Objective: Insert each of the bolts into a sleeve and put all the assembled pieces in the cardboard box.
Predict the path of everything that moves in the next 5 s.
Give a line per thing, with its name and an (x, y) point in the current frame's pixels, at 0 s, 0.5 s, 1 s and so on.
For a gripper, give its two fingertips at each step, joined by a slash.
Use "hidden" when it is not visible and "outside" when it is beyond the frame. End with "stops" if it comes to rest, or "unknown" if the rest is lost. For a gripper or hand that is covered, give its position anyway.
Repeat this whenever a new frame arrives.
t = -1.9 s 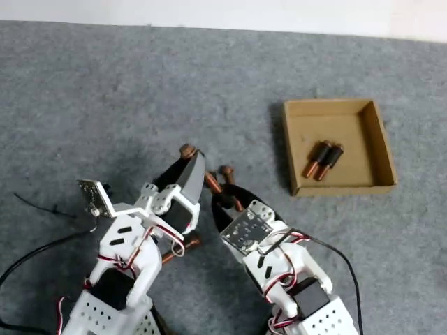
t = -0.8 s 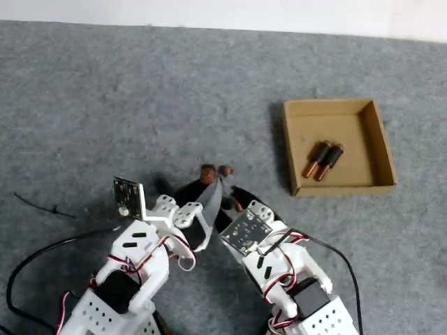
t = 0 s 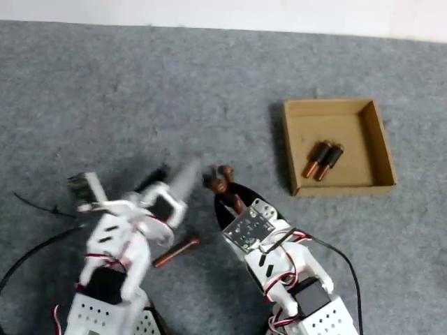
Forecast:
copper bolt: (230, 202) (246, 193) (272, 184) (304, 165) (335, 146) hidden (353, 172) (350, 170) (344, 168) (338, 165) (334, 164)
black sleeve: (226, 196) (242, 188) (270, 180) hidden hidden hidden (355, 168) (353, 166) (347, 163) (340, 159) (337, 157)
copper bolt with black sleeve: (317, 159) (317, 159) (317, 159) (317, 159) (317, 159) (306, 152) hidden (297, 147) stops
copper bolt with black sleeve: (330, 162) (330, 162) (330, 162) (330, 162) (330, 162) hidden (323, 166) stops
left gripper: (166, 167)/(199, 158) (131, 147)/(137, 148) (133, 163)/(137, 166) (132, 164)/(136, 166) (132, 165)/(136, 167) (131, 165)/(135, 167) (121, 165)/(125, 167) (98, 167)/(103, 168) (87, 168)/(92, 170) stops
right gripper: (217, 195)/(230, 184) (231, 185)/(245, 175) (261, 176)/(276, 170) (294, 158)/(308, 156) (327, 141)/(341, 143) (320, 142)/(350, 148) (276, 154)/(310, 153) (225, 177)/(250, 166) (204, 187)/(226, 175) (202, 184)/(224, 174) (201, 183)/(223, 173)

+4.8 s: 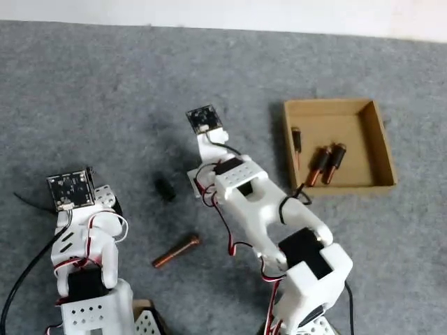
right gripper: (200, 183)/(223, 174) (202, 182)/(224, 173) (203, 181)/(225, 172) (203, 181)/(224, 172) (204, 182)/(225, 173) (207, 184)/(230, 174) (210, 187)/(233, 176) (209, 188)/(232, 177) (206, 186)/(229, 176) (205, 185)/(227, 176) (204, 184)/(227, 177)

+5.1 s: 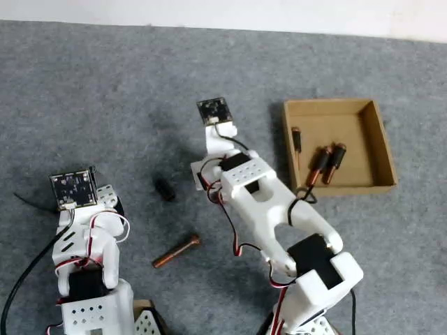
black sleeve: hidden hidden hidden hidden (219, 171) (226, 172) (232, 173) (237, 174) (237, 175) (237, 177) (239, 179)
left gripper: (91, 167)/(95, 169) (91, 167)/(95, 169) (91, 167)/(95, 169) (91, 167)/(95, 169) (96, 171)/(101, 174) (122, 186)/(134, 197) (147, 202)/(166, 221) (168, 217)/(191, 241) (168, 228)/(187, 248) (168, 239)/(184, 255) (169, 244)/(182, 258)
right gripper: (204, 183)/(228, 177) (198, 177)/(219, 173) (204, 177)/(219, 173) (206, 177)/(221, 172) (213, 177)/(228, 171) (219, 177)/(234, 171) (224, 177)/(241, 171) (229, 178)/(246, 171) (229, 179)/(246, 173) (229, 180)/(246, 174) (230, 183)/(247, 177)

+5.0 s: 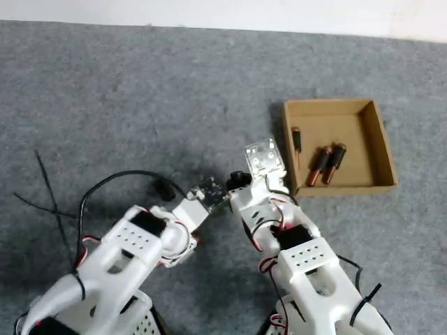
copper bolt: (177, 251) hidden hidden hidden (159, 186) (154, 185) (147, 183) (145, 178) (149, 163) (157, 151) (178, 152)
black sleeve: (239, 179) (239, 179) (239, 179) (239, 179) (238, 175) (237, 174) (238, 172) (236, 166) (220, 183) (208, 196) (208, 196)
left gripper: (169, 244)/(182, 258) (169, 245)/(179, 256) (170, 246)/(176, 254) (149, 206)/(158, 211) (152, 192)/(162, 195) (148, 184)/(159, 186) (142, 180)/(152, 182) (140, 175)/(150, 176) (143, 159)/(152, 157) (150, 145)/(158, 140) (170, 146)/(179, 142)
right gripper: (230, 183)/(247, 177) (230, 183)/(247, 177) (230, 183)/(247, 177) (230, 182)/(247, 176) (229, 177)/(245, 170) (229, 174)/(244, 168) (229, 172)/(245, 165) (227, 164)/(242, 157) (212, 183)/(226, 173) (200, 198)/(213, 186) (200, 198)/(213, 186)

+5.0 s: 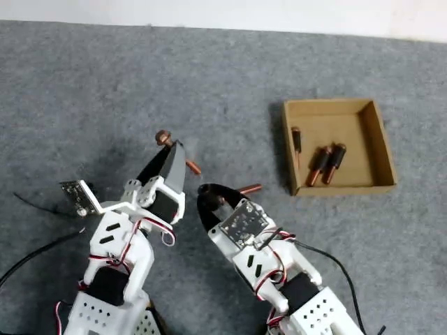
copper bolt: (178, 152) (189, 167) (191, 171) (191, 171) (191, 171) (202, 181) (213, 195) (224, 198) (239, 187) (261, 176) (296, 156)
black sleeve: (208, 196) (208, 196) (208, 196) (210, 197) (213, 198) (214, 200) (214, 200) (220, 195) (235, 182) (259, 171) (295, 152)
left gripper: (170, 146)/(179, 142) (180, 159)/(188, 156) (182, 162)/(191, 158) (182, 162)/(191, 158) (182, 163)/(191, 159) (191, 173)/(199, 169) (197, 182)/(219, 180) (182, 181)/(217, 177) (147, 171)/(176, 157) (122, 166)/(139, 154) (114, 163)/(119, 165)
right gripper: (200, 198)/(213, 186) (200, 198)/(213, 186) (200, 198)/(213, 186) (201, 197)/(214, 185) (203, 196)/(215, 184) (205, 198)/(218, 186) (205, 199)/(220, 186) (211, 193)/(225, 181) (226, 180)/(241, 170) (249, 168)/(265, 160) (285, 149)/(302, 144)

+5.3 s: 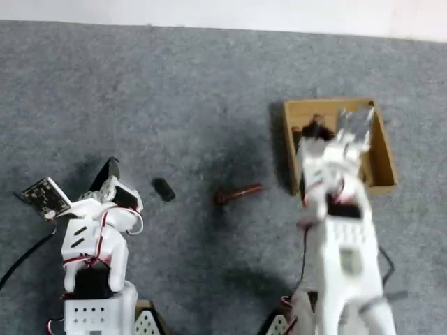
copper bolt: (318, 133) (321, 145) hidden (311, 154) stops
black sleeve: (317, 131) hidden hidden (311, 147) stops
black sleeve: (164, 189) (164, 189) (164, 189) (164, 189) (164, 189) (164, 189) hidden hidden hidden (207, 167) (252, 175)
left gripper: (112, 158)/(117, 161) (112, 158)/(117, 161) (112, 158)/(117, 161) (112, 158)/(117, 161) (91, 160)/(96, 162) (61, 162)/(68, 164) (59, 161)/(66, 163) (59, 161)/(66, 163) (59, 161)/(66, 163) (64, 160)/(71, 161) (85, 154)/(91, 156)
right gripper: (308, 130)/(325, 128) (312, 143)/(327, 147) (309, 143)/(330, 152) (261, 151)/(291, 154) (211, 178)/(239, 169) (176, 203)/(196, 184) (156, 200)/(174, 184) (158, 196)/(173, 184) (174, 184)/(187, 175) (201, 174)/(216, 167) (244, 183)/(261, 178)

